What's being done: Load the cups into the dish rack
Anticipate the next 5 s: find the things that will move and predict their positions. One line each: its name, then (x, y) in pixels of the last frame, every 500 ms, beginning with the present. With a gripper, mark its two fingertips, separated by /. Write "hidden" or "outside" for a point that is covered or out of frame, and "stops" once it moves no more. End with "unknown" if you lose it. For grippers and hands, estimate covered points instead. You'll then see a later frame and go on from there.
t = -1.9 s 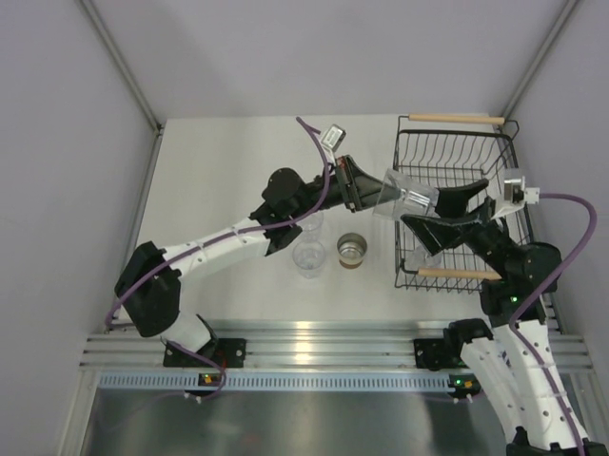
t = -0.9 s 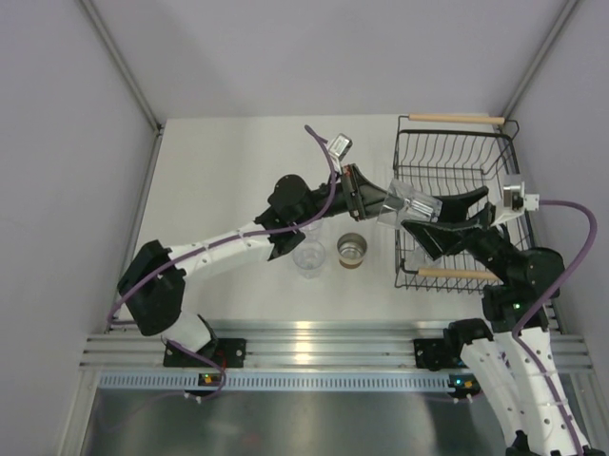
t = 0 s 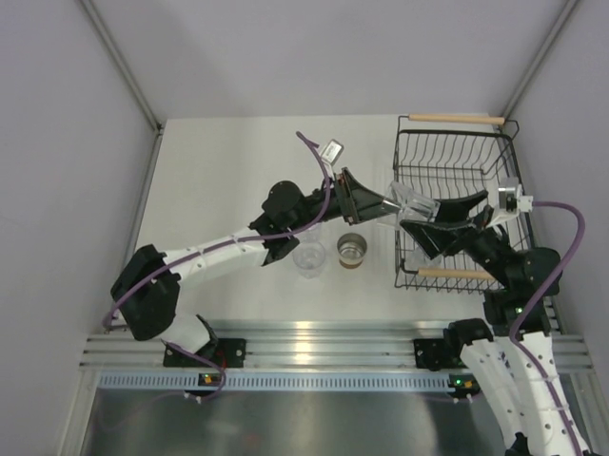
clear plastic cup: (408, 206) (430, 180) (450, 176) (468, 204) (466, 219) (461, 221) (459, 220) (458, 218) stops
robot's left gripper: (399, 207)/(402, 206) (352, 217)/(360, 218) (280, 171)/(298, 173) (262, 175)/(280, 177) (261, 179)/(280, 181) (260, 178)/(279, 181) (260, 178)/(279, 182) (260, 179)/(280, 182) (260, 179)/(280, 183) (262, 181)/(281, 183) (254, 185)/(274, 185)
robot's right gripper: (405, 216)/(416, 199) (423, 182)/(446, 170) (442, 176)/(470, 179) (462, 197)/(486, 208) (454, 213)/(479, 222) (452, 216)/(477, 225) (450, 211)/(475, 219) (444, 209)/(477, 219) (448, 202)/(482, 212) (465, 173)/(503, 186) (453, 169)/(491, 177)

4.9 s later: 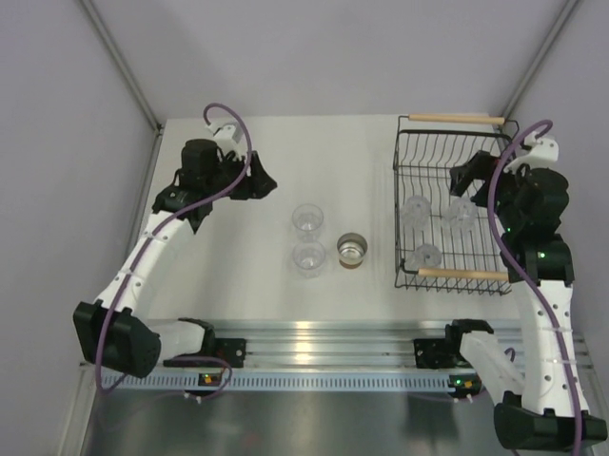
clear plastic cup: (307, 221) (307, 221) (307, 221) (307, 221) (303, 218) (302, 199) (329, 187) (352, 187) (368, 188) (372, 186) (373, 183)
robot's left gripper: (256, 184)/(275, 184) (267, 188)/(288, 190) (278, 200)/(300, 204) (281, 213)/(298, 216) (291, 216)/(292, 216) (283, 192)/(284, 192) (312, 184)/(313, 184) (339, 181)/(340, 181) (356, 182)/(356, 182) (360, 180)/(360, 180) (361, 176)/(361, 176)
robot's right gripper: (453, 169)/(492, 176) (452, 177)/(490, 183) (448, 182)/(486, 188) (447, 183)/(485, 188) (447, 183)/(485, 188) (445, 182)/(482, 187) (431, 180)/(462, 183) (413, 186)/(428, 178) (419, 198)/(419, 178) stops

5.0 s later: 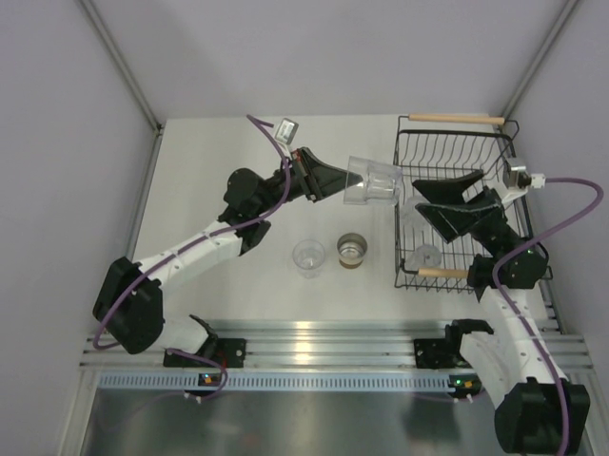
clear plastic cup: (373, 182) (385, 188) (389, 189) (381, 185) (385, 187) (397, 199) (404, 199) (404, 198) (411, 191) (446, 189) (464, 214)
robot's left gripper: (361, 176)/(361, 176) (371, 180)/(371, 180) (383, 183)/(383, 183) (367, 177)/(367, 177) (371, 179)/(371, 179) (386, 194)/(386, 194) (392, 190)/(393, 190) (392, 190)/(394, 192) (362, 198)/(372, 202) (314, 212)/(332, 217) (298, 218)/(319, 222)
robot's right gripper: (419, 202)/(416, 180) (419, 199)/(415, 178) (418, 196)/(412, 178) (417, 203)/(411, 182) (418, 207)/(412, 183) (418, 207)/(412, 183) (415, 200)/(411, 183) (411, 200)/(411, 185) (410, 182)/(421, 172) (442, 178)/(466, 182) (464, 206)/(490, 214)

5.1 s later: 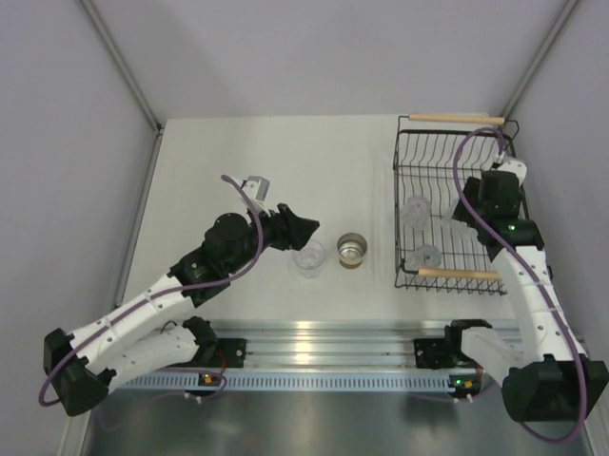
clear plastic cup: (466, 219) (465, 233) (457, 240) (450, 238) stops
robot's left gripper: (297, 218)/(317, 222) (298, 220)/(319, 224) (298, 221)/(319, 225) (298, 221)/(319, 225) (299, 221)/(321, 225) (298, 220)/(321, 225) (282, 232)/(305, 234) (273, 245)/(297, 246) (277, 253)/(300, 255) (293, 255)/(296, 255) (293, 252)/(295, 252)
robot's right gripper: (464, 209)/(490, 217) (460, 220)/(485, 227) (450, 230)/(474, 236) (441, 228)/(465, 234) (440, 227)/(466, 233) (438, 224)/(473, 233) (454, 203)/(492, 215) (459, 194)/(498, 206) (456, 194)/(494, 207) stops

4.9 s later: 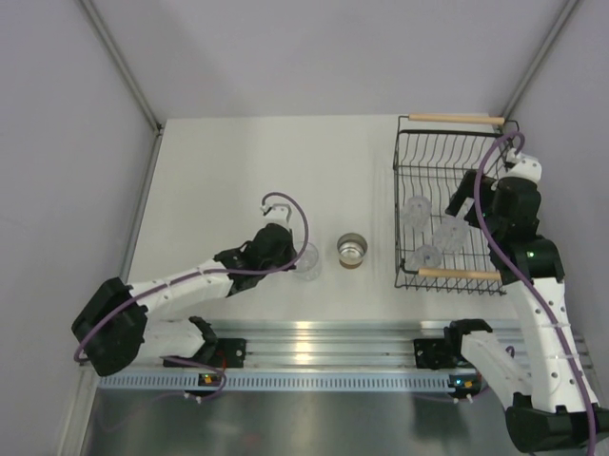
clear plastic cup: (304, 261) (310, 250) (322, 237) (332, 223) (346, 217) (355, 200) (363, 196) (372, 195) (376, 196) (378, 196) (383, 195)
robot's left gripper: (293, 253)/(295, 254) (298, 243)/(301, 244) (311, 228)/(313, 228) (323, 216)/(324, 215) (340, 209)/(340, 209) (352, 191)/(352, 191) (360, 187)/(360, 187) (367, 187)/(367, 187) (378, 187)/(378, 187) (376, 189)/(376, 189) (371, 196)/(371, 195)
robot's right gripper: (454, 196)/(493, 208) (451, 196)/(490, 207) (431, 189)/(464, 197) (413, 187)/(439, 191) (400, 189)/(418, 186) (396, 197)/(408, 188) (389, 205)/(397, 188) (380, 205)/(387, 189) (372, 206)/(379, 192) (371, 207)/(378, 195) (373, 204)/(383, 193)

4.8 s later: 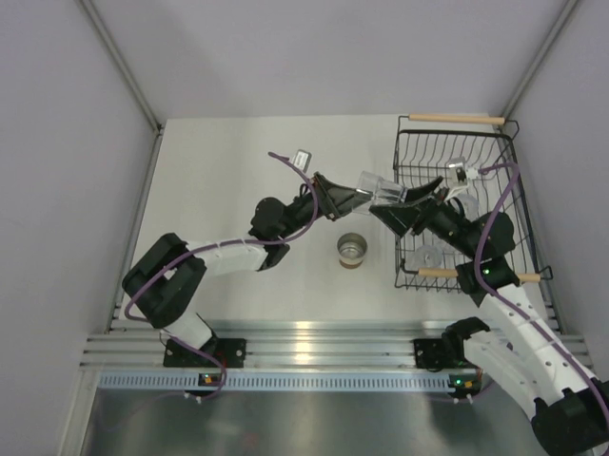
clear plastic cup: (380, 195) (391, 195) (436, 178) (461, 172) (479, 184) (490, 208) (489, 225) (481, 231) (476, 234) stops
robot's left gripper: (373, 194)/(373, 193) (344, 208)/(345, 206) (295, 201)/(303, 202) (271, 211)/(283, 210) (268, 214)/(281, 213) (274, 219)/(287, 218) (275, 218)/(287, 217) (273, 217)/(285, 217) stops
robot's right gripper: (372, 205)/(382, 193) (381, 205)/(396, 196) (418, 185)/(445, 182) (446, 177)/(475, 184) (461, 179)/(490, 188) (489, 208)/(517, 220) (482, 223)/(509, 234) (473, 227)/(499, 238) (469, 230)/(495, 241) stops

